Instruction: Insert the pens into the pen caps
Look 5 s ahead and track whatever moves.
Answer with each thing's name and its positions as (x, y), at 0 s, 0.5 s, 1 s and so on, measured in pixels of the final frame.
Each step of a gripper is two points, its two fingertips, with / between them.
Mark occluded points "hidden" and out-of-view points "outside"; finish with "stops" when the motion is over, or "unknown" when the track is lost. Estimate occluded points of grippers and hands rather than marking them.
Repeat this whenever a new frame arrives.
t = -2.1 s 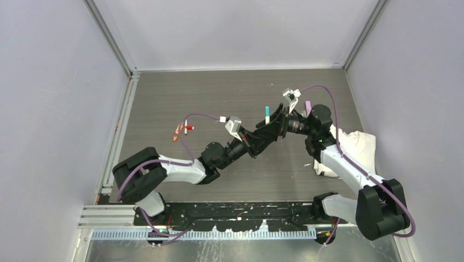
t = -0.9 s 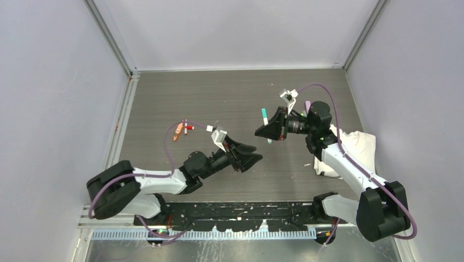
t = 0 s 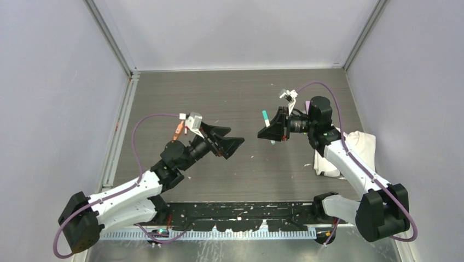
white pen with teal cap: (269, 127) (269, 128) (269, 128) (269, 128) (269, 128) (270, 130) (271, 137) (273, 144) (275, 149) (277, 150) (279, 151)
robot's left gripper: (230, 128)/(243, 137) (232, 110)/(241, 115) (253, 108)/(258, 110) (266, 109)/(268, 112) (269, 110)/(271, 112) (271, 110)/(271, 111) (270, 122)/(271, 122) (274, 129)/(274, 129) (279, 131)/(279, 131) (276, 135)/(277, 136) (282, 135)/(283, 136)
robot's right gripper: (258, 135)/(258, 133) (258, 135)/(258, 134) (258, 136)/(258, 134) (258, 136)/(258, 134) (258, 136)/(258, 134) (258, 136)/(258, 135) (260, 146)/(260, 143) (264, 153)/(264, 150) (266, 154)/(266, 151) stops

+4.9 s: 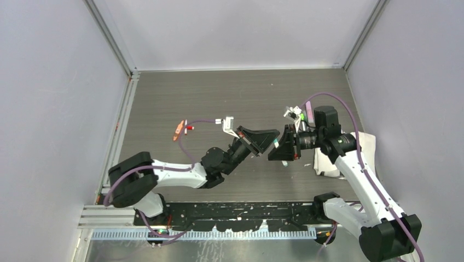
white pen with teal cap: (279, 151) (281, 155) (281, 147) (279, 133) (278, 129) (278, 126) (277, 124) (272, 121) (269, 119) (270, 126) (268, 131)
robot's left gripper: (280, 135)/(281, 136) (283, 139)/(284, 139) (275, 138)/(279, 140) (260, 133)/(268, 145) (272, 157)/(282, 170) (279, 134)/(285, 138) (286, 136)/(287, 137) (278, 131)/(279, 132) (277, 131)/(278, 132) (257, 151)/(260, 165) (250, 114)/(259, 125)
robot's right gripper: (267, 155)/(267, 153) (268, 156)/(268, 155) (266, 148)/(266, 146) (264, 135)/(264, 133) (263, 125)/(263, 123) (262, 124)/(262, 123) (262, 124)/(262, 123) (262, 129)/(263, 124) (260, 127)/(260, 126) (260, 133)/(260, 131) (259, 139)/(258, 137)

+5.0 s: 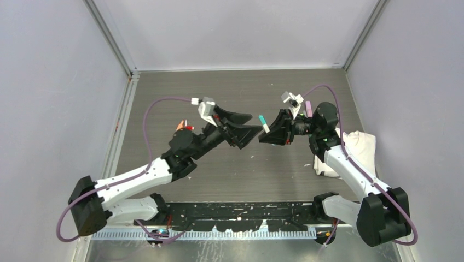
white pen with teal cap: (268, 131) (266, 132) (267, 134) (269, 133) (270, 133) (269, 132) (266, 137) (266, 138) (268, 137) (270, 137) (272, 147)
robot's left gripper: (252, 116)/(261, 126) (263, 117)/(269, 122) (268, 120)/(269, 121) (265, 119)/(267, 120) (271, 120)/(272, 122) (271, 120)/(272, 121) (269, 125)/(269, 126) (266, 125)/(267, 126) (256, 140)/(262, 147) (235, 149)/(241, 160) (241, 154)/(247, 169)
robot's right gripper: (259, 139)/(258, 137) (258, 142)/(258, 139) (258, 143)/(258, 141) (260, 138)/(260, 136) (261, 139)/(261, 137) (260, 138)/(259, 136) (256, 141)/(256, 139) (255, 139)/(255, 137) (257, 140)/(256, 138) (258, 143)/(257, 140) (263, 157)/(262, 153)

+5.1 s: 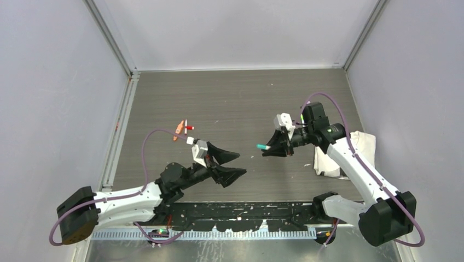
white pen with teal cap: (273, 149) (287, 125) (299, 120) (302, 122) stops
thin white pen with red tip: (186, 127) (186, 127) (186, 127) (186, 127) (186, 127) (186, 127) (186, 127) (186, 127) (186, 127) (186, 127) (196, 133)
robot's left gripper: (240, 155)/(246, 169) (227, 154)/(237, 164) (224, 156)/(235, 166) (222, 143)/(235, 151) (189, 111)/(205, 111) (188, 125)/(194, 126) (183, 132)/(189, 133) (184, 133)/(188, 133) (186, 132)/(188, 132) (187, 132)/(188, 132) (194, 138)/(195, 138)
robot's right gripper: (262, 154)/(262, 150) (281, 128)/(284, 127) (297, 119)/(306, 118) (292, 109)/(306, 105) (272, 115)/(280, 105) (264, 126)/(271, 116) (262, 128)/(270, 118) stops

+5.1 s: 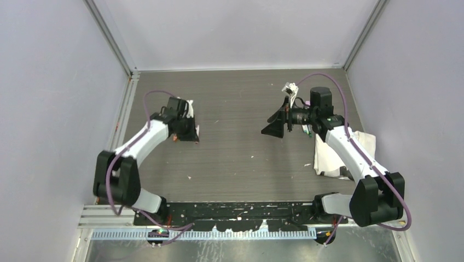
thin white pen with red tip: (198, 134) (227, 140) (235, 140) (242, 139) (244, 141) (245, 141) (247, 145) (248, 147) (248, 148) (249, 148) (248, 143)
robot's left gripper: (197, 140)/(198, 140) (227, 146)/(227, 146) (241, 144)/(242, 144) (245, 144)/(245, 144) (248, 146)/(249, 146) (248, 146)/(249, 146) (234, 147)/(242, 155) (239, 136)/(245, 140) (243, 136)/(246, 138) (248, 138)/(248, 139) (245, 133)/(245, 133)
robot's right gripper: (261, 131)/(267, 121) (251, 136)/(254, 127) (243, 139)/(245, 133) (241, 143)/(242, 138) (241, 141)/(242, 139) (241, 141)/(241, 140) (242, 145)/(242, 143) (244, 149)/(244, 147) stops

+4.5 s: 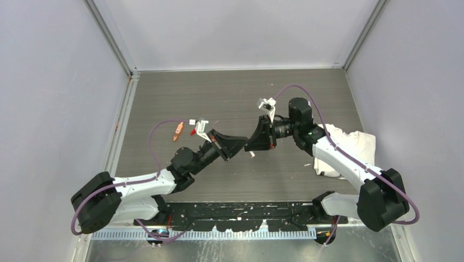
thin white pen with red tip: (249, 148) (248, 144) (247, 140) (247, 140) (249, 139) (252, 138) (256, 136) stops
robot's left gripper: (248, 138)/(248, 139) (245, 133)/(245, 133) (245, 130)/(246, 131) (245, 130)/(245, 130) (244, 129)/(245, 130) (217, 132)/(228, 138) (200, 136)/(217, 139) (193, 124)/(202, 125) (192, 130)/(199, 134) stops
robot's right gripper: (244, 149)/(244, 147) (244, 149)/(243, 144) (242, 144)/(242, 141) (242, 144)/(242, 141) (241, 144)/(241, 143) (247, 144)/(247, 142) (252, 141)/(252, 139) stops

